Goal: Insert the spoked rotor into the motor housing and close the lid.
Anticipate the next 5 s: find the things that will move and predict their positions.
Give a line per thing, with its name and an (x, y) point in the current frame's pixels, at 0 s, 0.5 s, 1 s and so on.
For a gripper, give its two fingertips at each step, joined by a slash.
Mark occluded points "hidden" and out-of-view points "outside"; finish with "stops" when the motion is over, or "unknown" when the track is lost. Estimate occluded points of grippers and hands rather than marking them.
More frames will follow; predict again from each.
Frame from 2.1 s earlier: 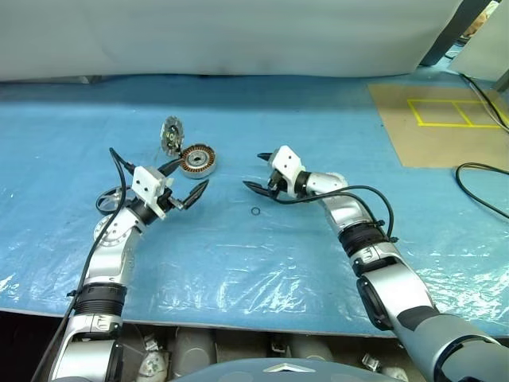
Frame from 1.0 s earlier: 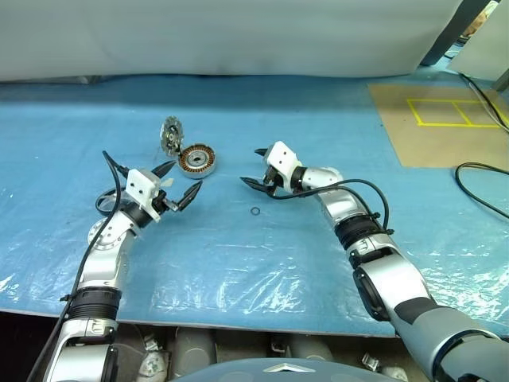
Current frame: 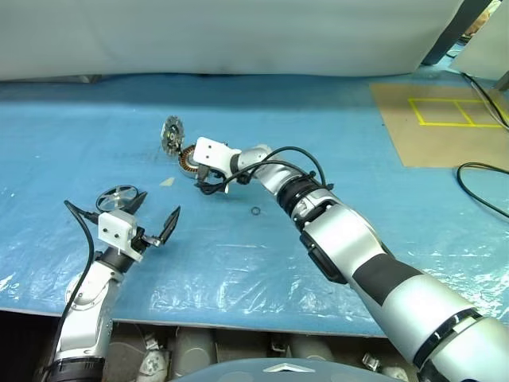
motor housing with copper coils: (197, 161) (197, 161) (199, 169) (202, 170) (200, 177) (189, 192) stops
round grey motor lid: (172, 136) (178, 139) (203, 132) (202, 135) (195, 141) (178, 157) stops
left gripper: (147, 191)/(180, 206) (144, 190)/(178, 205) (149, 184)/(182, 199) (148, 188)/(181, 202) (147, 190)/(181, 205) (144, 205)/(177, 220) (147, 212)/(180, 230) (159, 201)/(190, 221) (160, 207)/(191, 227) stops
right gripper: (196, 158)/(194, 185) (192, 170)/(193, 201) (184, 158)/(173, 185) (194, 171)/(194, 192) (194, 178)/(194, 188) (189, 190)/(188, 206) (197, 192)/(189, 220) (237, 197)/(227, 224) (245, 201)/(236, 227) (253, 203)/(244, 228) (256, 203)/(250, 219)

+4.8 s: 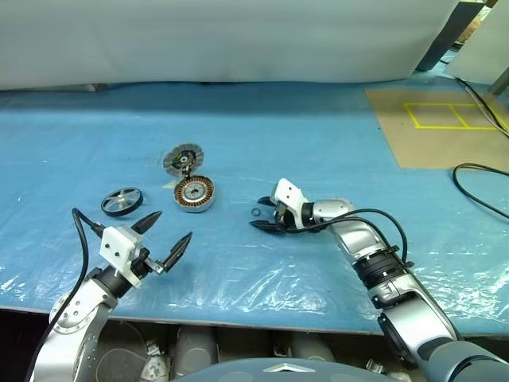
small black ring washer: (256, 212) (254, 209) (193, 192) stops
left gripper: (162, 211)/(192, 232) (161, 209)/(191, 230) (150, 211)/(183, 230) (147, 213)/(181, 231) (146, 211)/(181, 229) (146, 211)/(180, 229) (146, 212)/(179, 230) (146, 212)/(179, 230) (146, 212)/(179, 230) (145, 216)/(178, 234) (145, 217)/(178, 235)
right gripper: (257, 201)/(249, 223) (254, 205)/(251, 213) (195, 189)/(193, 194) (190, 187)/(188, 192) (189, 187)/(188, 192) (189, 187)/(187, 191) (188, 187)/(186, 191) (188, 191)/(187, 195) (189, 182)/(188, 186) (191, 184)/(190, 188) (190, 195)/(190, 199)

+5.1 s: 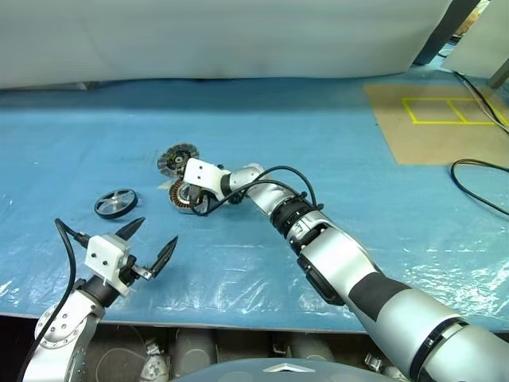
left gripper: (146, 217)/(178, 236) (146, 213)/(179, 232) (146, 211)/(179, 230) (148, 211)/(180, 230) (148, 213)/(180, 231) (148, 211)/(180, 230) (148, 212)/(180, 231) (146, 212)/(179, 231) (144, 210)/(177, 229) (115, 193)/(140, 218) (109, 188)/(125, 207)
right gripper: (190, 197)/(190, 202) (189, 193)/(188, 197) (191, 188)/(190, 192) (189, 182)/(188, 186) (187, 196)/(186, 200) (185, 181)/(185, 185) (185, 197)/(185, 201) (190, 201)/(189, 205) (191, 202)/(190, 206) (181, 207)/(180, 210) (189, 205)/(189, 209)

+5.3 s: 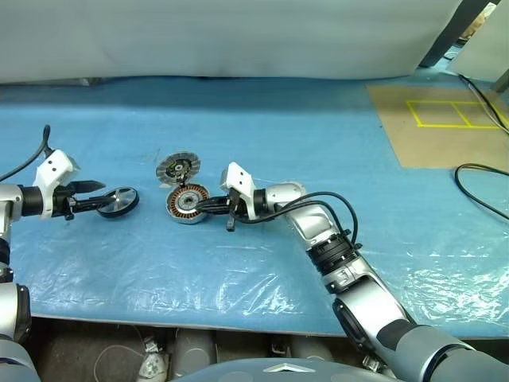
spoked rotor: (116, 203) (120, 203) (121, 203) (131, 216) (158, 209) (176, 200) (184, 197) (188, 198) (192, 198) stops
left gripper: (106, 185)/(116, 200) (111, 191)/(120, 205) (117, 194)/(126, 206) (127, 210)/(133, 218) (151, 204)/(159, 213) (169, 195)/(177, 204) (177, 192)/(184, 201) (175, 188)/(188, 206) (185, 193)/(191, 201) (190, 195)/(192, 198) (198, 183)/(200, 186)
right gripper: (195, 205)/(195, 208) (197, 204)/(197, 207) (199, 203)/(199, 207) (200, 194)/(200, 197) (219, 197)/(219, 201) (224, 201)/(224, 205) stops

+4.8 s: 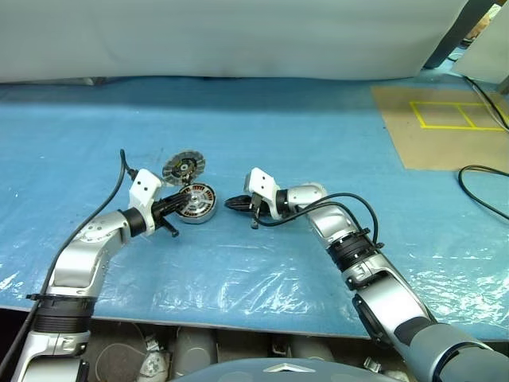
motor housing with copper coils: (195, 203) (194, 203) (195, 203) (198, 203) (204, 202) (208, 201) (204, 201) (202, 202) (200, 203) (197, 201) (194, 206)
round grey motor lid: (184, 167) (181, 169) (182, 168) (190, 168) (209, 172) (224, 195) (214, 193) (211, 195) (207, 196) (198, 196) (195, 200)
spoked rotor: (195, 200) (194, 200) (194, 200) (197, 199) (203, 199) (208, 198) (204, 198) (202, 199) (200, 200) hidden hidden
left gripper: (190, 194)/(192, 197) (197, 184)/(199, 187) (175, 183)/(177, 186) (162, 177)/(163, 179) (199, 170)/(201, 173) (203, 203)/(204, 206) (184, 213)/(186, 215) (169, 219)/(171, 221) (166, 218)/(169, 220) (164, 231)/(166, 233) (167, 232)/(169, 235)
right gripper: (225, 202)/(225, 205) (223, 199)/(223, 202) (220, 191)/(220, 194) (221, 181)/(221, 185) (232, 172)/(232, 175) (239, 158)/(238, 162) (219, 171)/(212, 190) (205, 180)/(194, 209) (199, 181)/(190, 205) (191, 179)/(181, 202) (185, 186)/(178, 209)

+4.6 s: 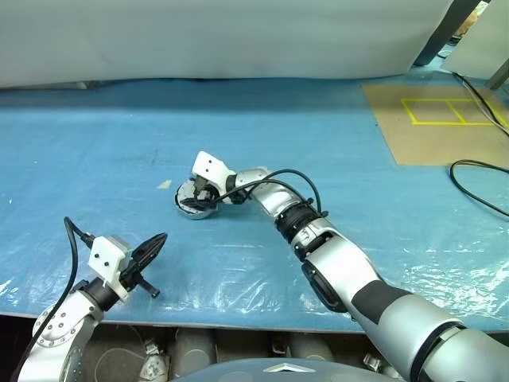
motor housing with copper coils: (196, 200) (193, 207) (190, 214) (189, 214) (188, 219) (189, 229) (189, 224) (187, 214) (185, 216) (181, 232) (185, 224)
round grey motor lid: (197, 195) (194, 202) (191, 209) (192, 207) (193, 212) (194, 220) (194, 216) (193, 205) (190, 207) (185, 224) (190, 217)
spoked rotor: hidden hidden hidden (189, 208) (188, 216) (189, 225) (189, 221) (187, 211) (185, 213) (181, 230) (185, 222)
left gripper: (165, 233)/(168, 236) (167, 232)/(170, 234) (169, 231)/(171, 233) (168, 235)/(171, 237) (167, 239)/(170, 241) (164, 244)/(167, 247) (163, 247)/(165, 250) (164, 247)/(166, 250) (165, 247)/(167, 249) (162, 245)/(165, 248) (153, 242)/(155, 245)
right gripper: (189, 180)/(180, 202) (184, 187)/(178, 211) (179, 194)/(175, 220) (181, 192)/(177, 218) (180, 199)/(179, 224) (179, 208)/(185, 235) (181, 201)/(182, 227) (184, 189)/(176, 211) (180, 193)/(176, 216) (169, 212)/(179, 241) (176, 204)/(180, 231)

